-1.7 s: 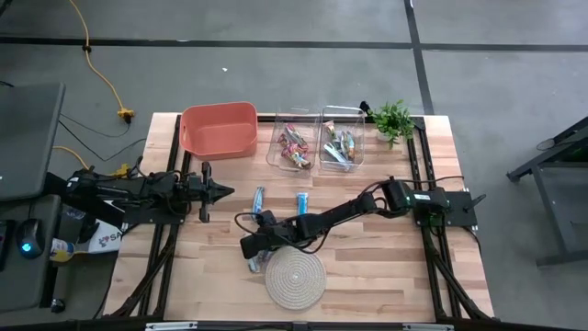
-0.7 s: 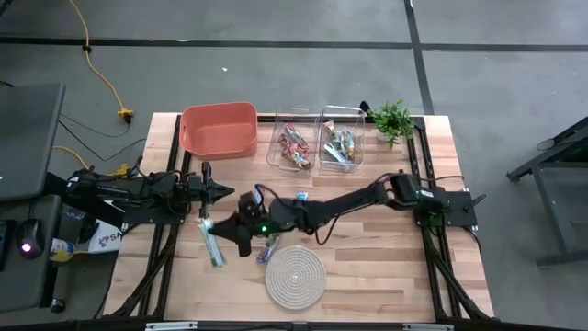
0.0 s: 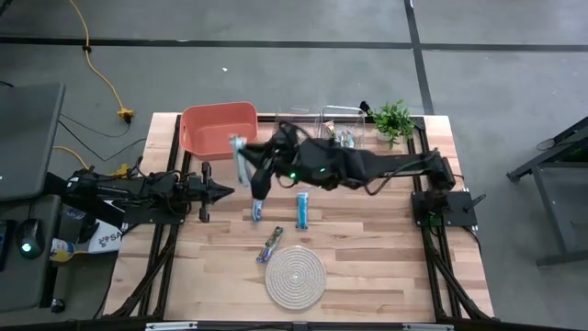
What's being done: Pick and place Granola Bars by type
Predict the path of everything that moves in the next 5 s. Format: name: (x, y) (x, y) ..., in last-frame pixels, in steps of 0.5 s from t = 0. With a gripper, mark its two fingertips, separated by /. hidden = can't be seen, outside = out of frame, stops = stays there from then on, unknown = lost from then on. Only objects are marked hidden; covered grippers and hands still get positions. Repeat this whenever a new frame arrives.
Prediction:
pale teal granola bar: (240, 160) (279, 125) (318, 91) (327, 100) (327, 119) (328, 136) stops
robot's right gripper: (238, 151)/(240, 149) (277, 109)/(280, 107) (320, 83)/(323, 82) (333, 75)/(336, 75) (343, 112)/(346, 111) (345, 130)/(347, 129) (340, 130)/(345, 129) (325, 113)/(333, 112) (302, 116)/(307, 113) (297, 165)/(302, 161) (293, 205)/(299, 201)

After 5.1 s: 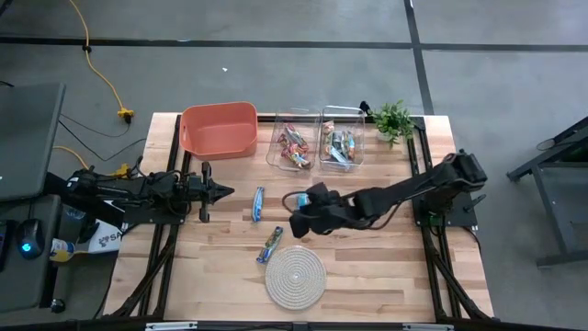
robot's right gripper: (293, 210)/(299, 207) (300, 208)/(305, 206) (276, 202)/(281, 200) (290, 206)/(296, 203) (291, 204)/(302, 200) (293, 206)/(307, 203) (298, 210)/(312, 208) (296, 213)/(310, 211) (295, 217)/(309, 214) (295, 218)/(307, 216) (297, 218)/(305, 217)

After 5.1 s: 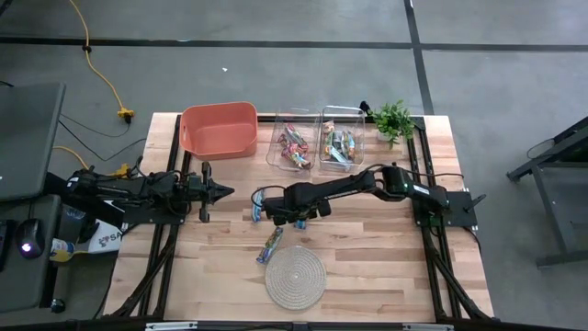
blue granola bar: (300, 211) (298, 212) (275, 203) (237, 178) (228, 136) (226, 115) (225, 94) (237, 107) (246, 115) stops
robot's right gripper: (298, 219)/(305, 217) (299, 219)/(302, 218) (277, 212)/(280, 211) (234, 189)/(236, 187) (226, 142)/(227, 140) (237, 104)/(238, 103) (225, 95)/(226, 93) (234, 113)/(235, 112) (243, 120)/(244, 119) (243, 123)/(245, 123) (241, 125)/(245, 124)

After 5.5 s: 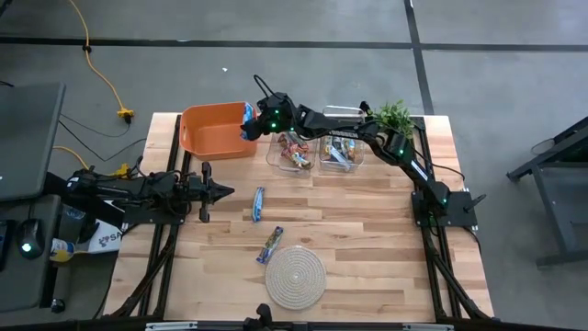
blue granola bar: (246, 120) (245, 120) (246, 123) (247, 131) (239, 136) stops
robot's right gripper: (241, 126)/(245, 125) (239, 126)/(245, 123) (238, 129)/(244, 125) (240, 128)/(249, 124) (235, 124)/(242, 120) (232, 115)/(229, 105) (290, 127)/(290, 111) (338, 134)/(340, 119) (394, 119)/(394, 117) (418, 128)/(418, 128) (409, 150)/(409, 150)

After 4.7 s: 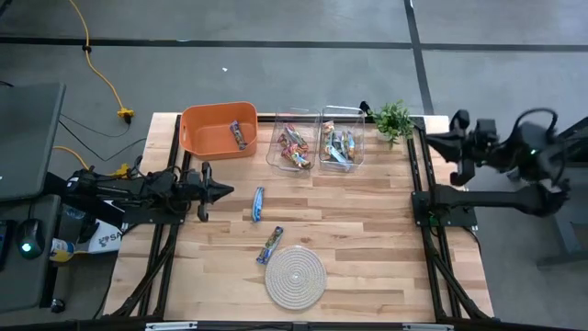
robot's left gripper: (233, 190)/(233, 190) (233, 189)/(233, 189) (233, 187)/(233, 187) (224, 170)/(224, 170) (202, 149)/(202, 149) (196, 141)/(196, 141) (222, 177)/(222, 177) (234, 188)/(234, 188) (243, 196)/(243, 196) (248, 203)/(248, 203) (253, 208)/(257, 209)
robot's right gripper: (419, 138)/(419, 138) (399, 156)/(399, 156) (380, 169)/(380, 169) (373, 178)/(373, 178) (368, 186)/(368, 186) (368, 180)/(368, 180) (369, 191)/(369, 191) (367, 186)/(367, 186) stops

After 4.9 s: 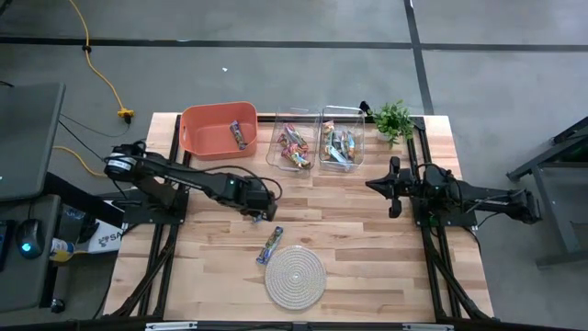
blue granola bar: (257, 204) (257, 204) (257, 204) (257, 204) (256, 205) (258, 209) (264, 209) (284, 194) (280, 156) (255, 139) (229, 121)
robot's left gripper: (254, 208)/(256, 208) (251, 200)/(264, 201) (250, 197)/(263, 198) (249, 201)/(262, 203) (251, 203)/(259, 204) (256, 207)/(260, 207) (265, 204)/(268, 205) (289, 189)/(290, 191) (286, 149)/(286, 151) (242, 89)/(245, 91) (199, 81)/(203, 81)

